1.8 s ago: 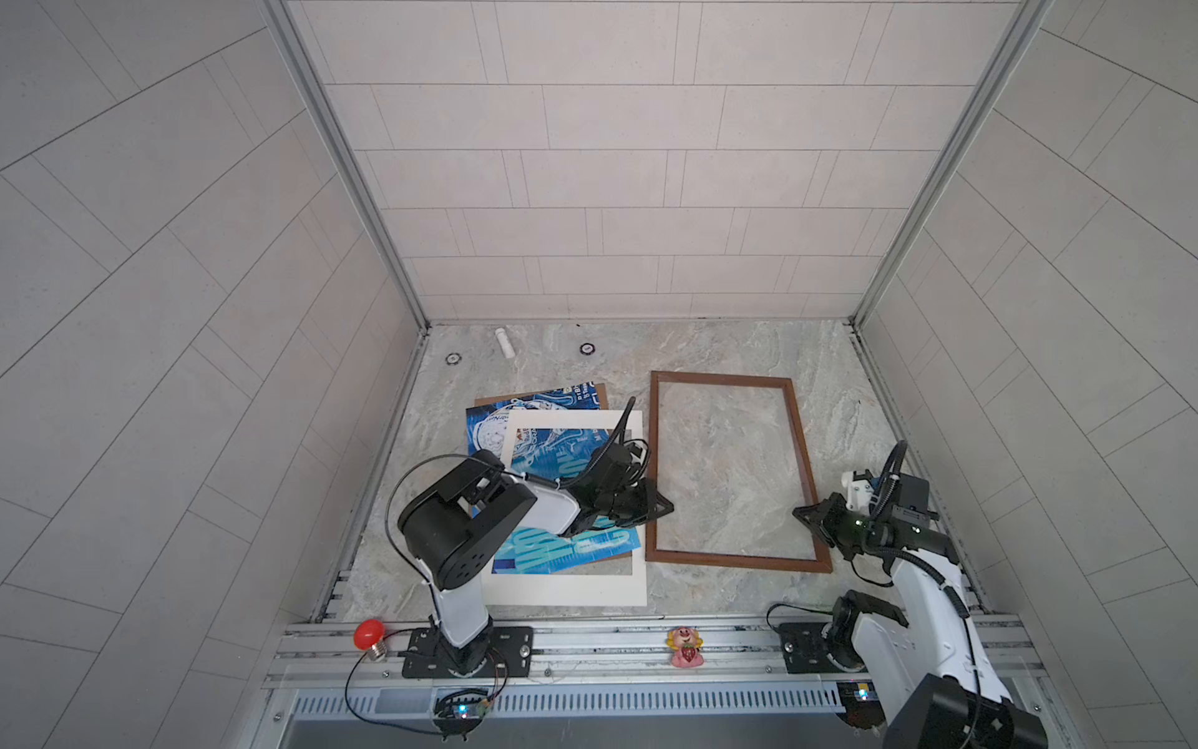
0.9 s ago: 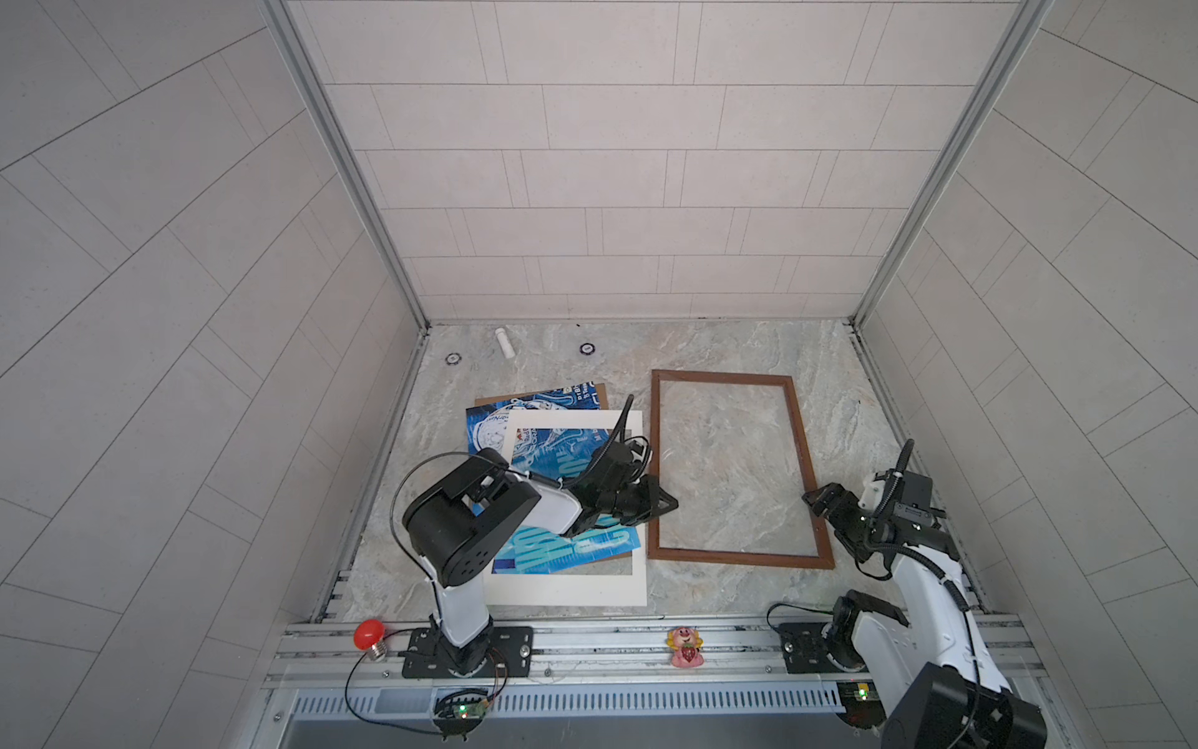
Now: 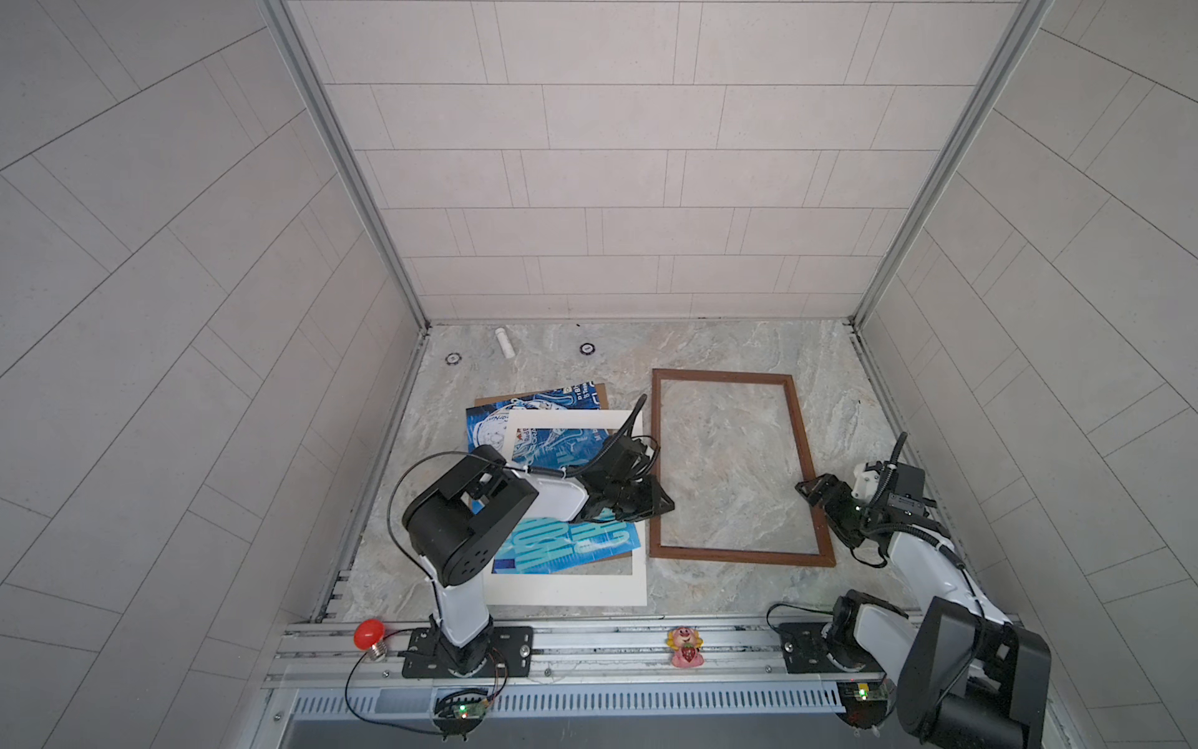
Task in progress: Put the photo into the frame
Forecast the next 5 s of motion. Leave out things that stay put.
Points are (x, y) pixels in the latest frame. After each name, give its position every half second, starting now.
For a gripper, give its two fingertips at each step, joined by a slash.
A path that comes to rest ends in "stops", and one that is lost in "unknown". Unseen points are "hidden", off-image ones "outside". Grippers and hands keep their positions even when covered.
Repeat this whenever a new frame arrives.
left gripper: (674, 504)/(674, 507) (678, 507)/(675, 512) (678, 509)/(673, 513) (669, 506)/(663, 510) (665, 507)/(659, 509) (665, 509)/(661, 511) (668, 503)/(663, 505) (654, 454)/(649, 456) (659, 441)/(654, 444) stops

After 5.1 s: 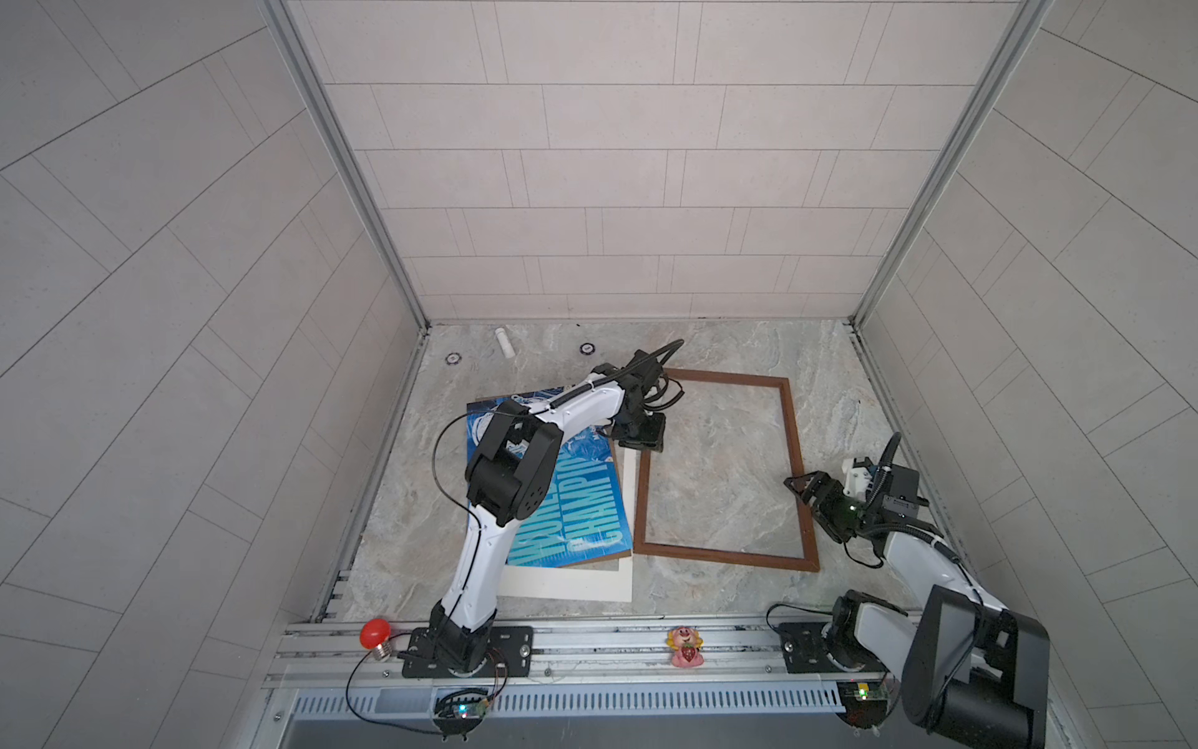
clear acrylic sheet: (723, 466) (723, 466) (723, 466) (723, 466) (724, 465) (725, 463) (729, 457) (741, 449) (753, 446) (738, 458) (732, 460)
left gripper: (663, 448)/(657, 451) (669, 454)/(663, 458) (676, 452)/(672, 456) (681, 448)/(678, 452) (684, 444)/(682, 447) (687, 437)/(685, 441) (693, 414)/(691, 418) (714, 381)/(713, 384) (727, 367)/(727, 371) (687, 422)/(685, 425) (687, 429)/(685, 433)
right gripper: (782, 481)/(799, 502) (782, 481)/(799, 502) (782, 480)/(800, 501) (782, 479)/(801, 500) (782, 479)/(801, 500) (782, 478)/(801, 500) (784, 477)/(803, 500) (804, 475)/(819, 505) (828, 473)/(836, 512) (814, 475)/(824, 512) (799, 472)/(808, 506)

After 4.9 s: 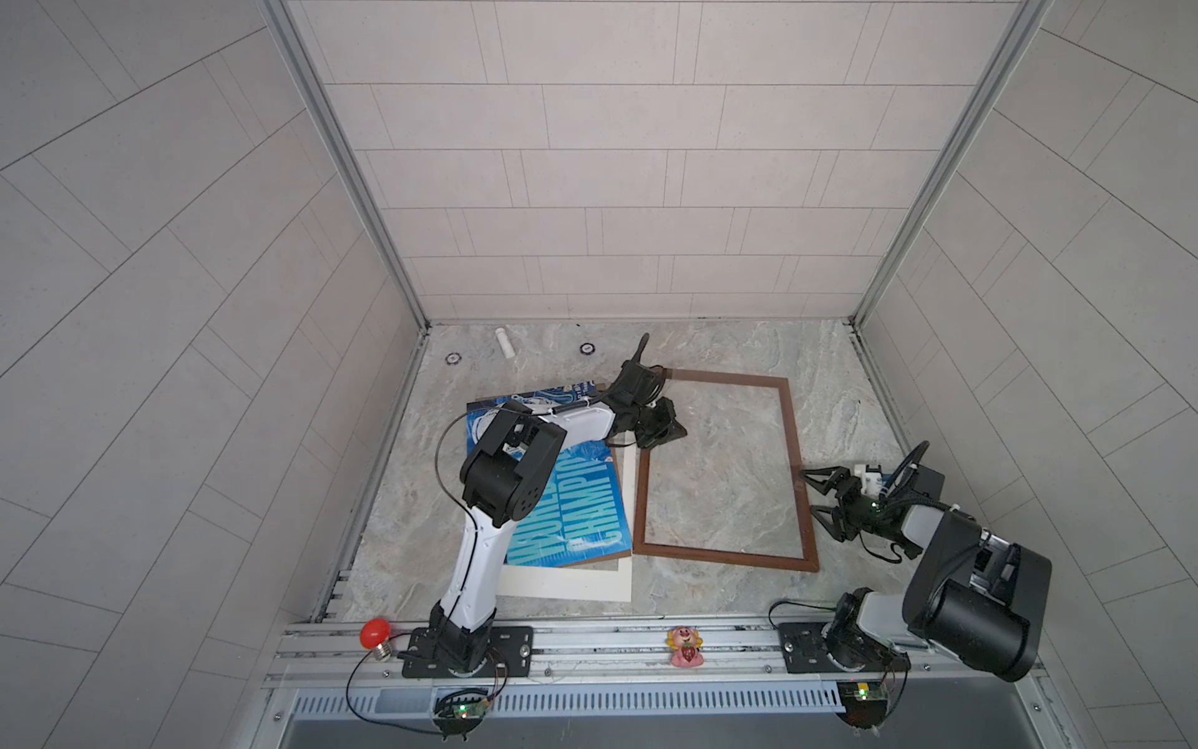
left gripper: (687, 431)/(685, 434) (687, 423)/(686, 426) (690, 417)/(689, 421) (687, 433)/(685, 436) (682, 446)/(680, 450) (679, 448)/(677, 452) (675, 450)/(673, 454) (671, 453)/(669, 456) (666, 456)/(664, 460) stops
right gripper: (799, 472)/(809, 506) (797, 472)/(807, 506) (796, 473)/(807, 506) (796, 477)/(807, 506) (795, 484)/(803, 504) (788, 492)/(793, 505) (781, 499)/(783, 505) (776, 505)/(777, 508) (773, 506)/(774, 509) (775, 500)/(776, 503) (776, 495)/(777, 499)

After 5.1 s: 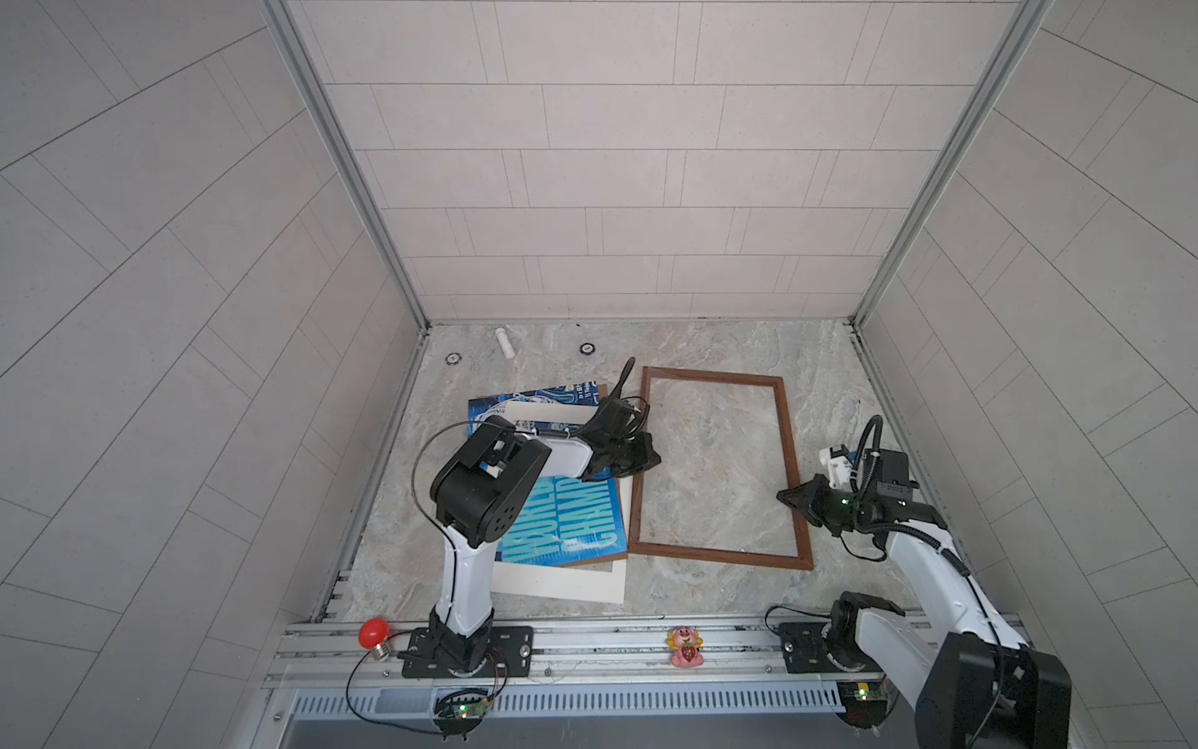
clear acrylic sheet: (717, 466) (717, 457) (728, 449) (742, 448) (751, 449) (743, 455) (741, 457) (738, 457) stops
left gripper: (661, 459)/(659, 463) (670, 431)/(668, 434) (693, 401)/(691, 404) (708, 388)/(706, 392) (717, 385)/(715, 389) (703, 415)/(701, 418) (699, 419)/(697, 423) (693, 425)/(691, 429) stops
right gripper: (777, 494)/(777, 498) (777, 474)/(779, 477) (784, 464)/(788, 470) (812, 463)/(814, 487) (829, 462)/(831, 499) (807, 461)/(816, 496) (807, 470)/(814, 492) (809, 472)/(814, 481) (801, 470)/(813, 490) (795, 470)/(802, 481) (791, 466)/(794, 473)

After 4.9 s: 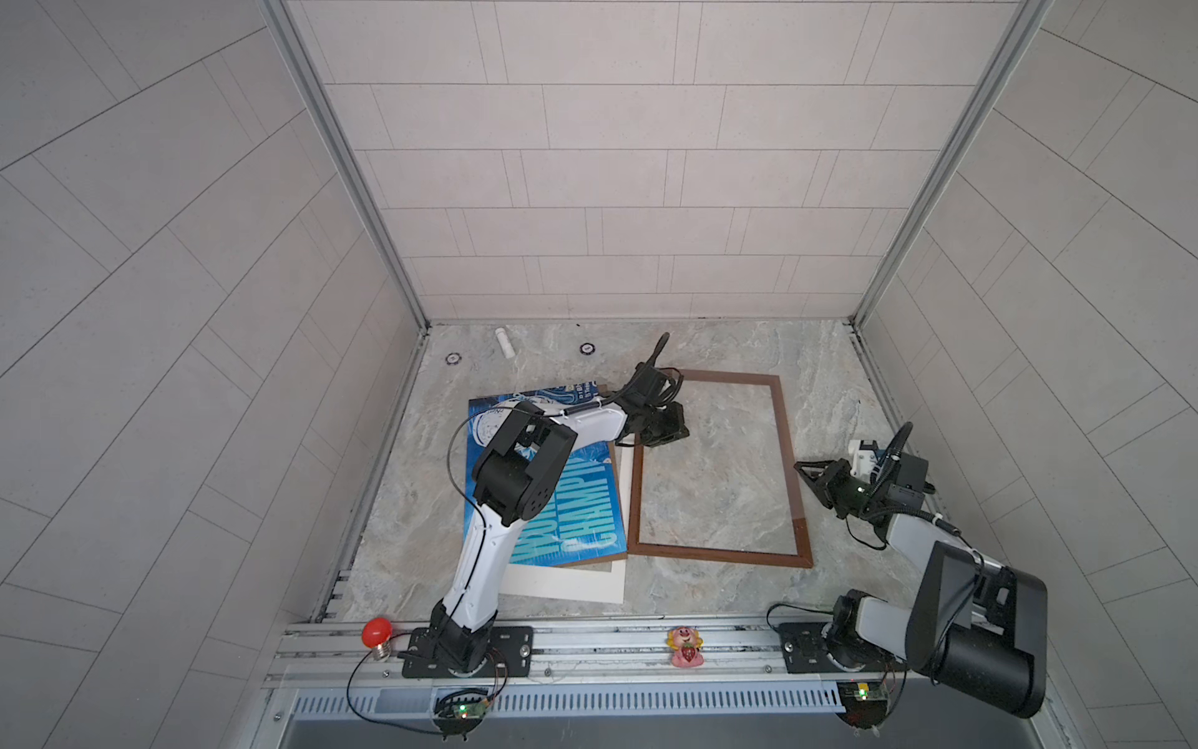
left gripper: (689, 433)/(687, 436) (687, 434)/(686, 438) (675, 438)/(673, 442) (668, 446)/(666, 450) (665, 452)/(663, 455) stops
right gripper: (794, 464)/(797, 472) (782, 472)/(784, 476) (775, 475)/(777, 479) stops

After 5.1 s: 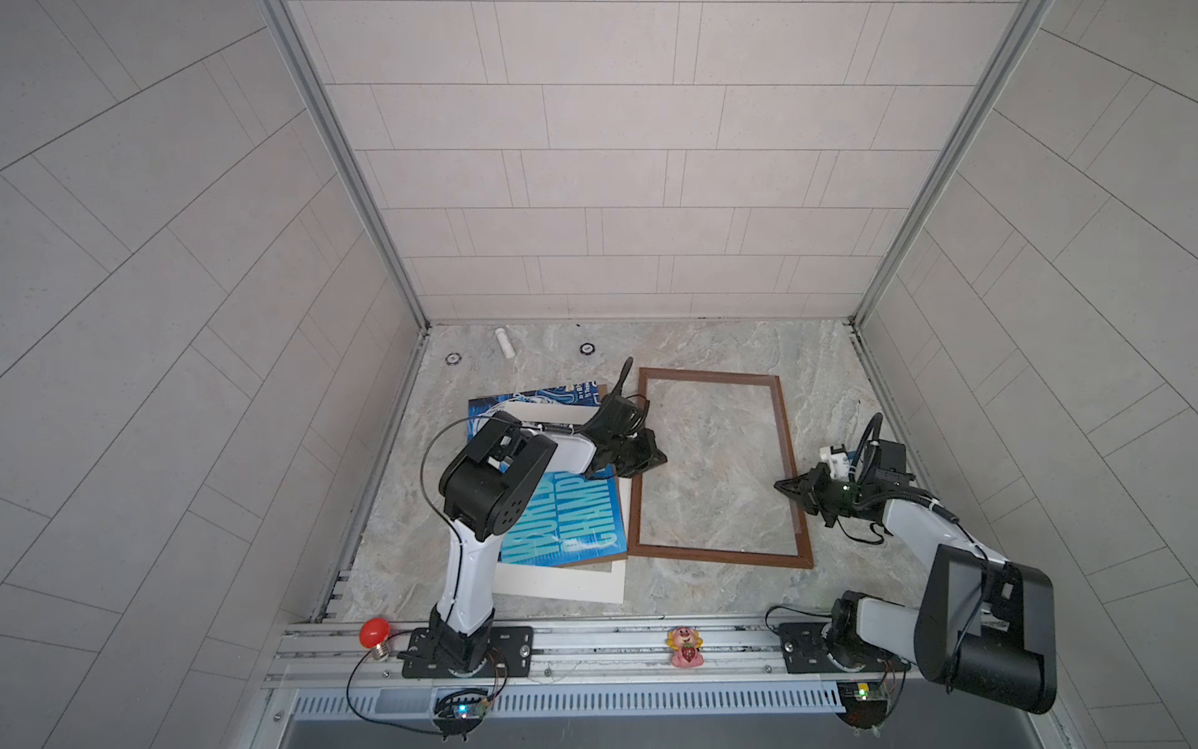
right gripper: (773, 483)/(775, 487) (773, 485)/(775, 489) (775, 479)/(777, 483) (775, 479)/(777, 483) (777, 479)/(779, 483) (779, 481)/(781, 485) (782, 477)/(790, 488) (785, 472)/(799, 491) (788, 471)/(808, 497) stops

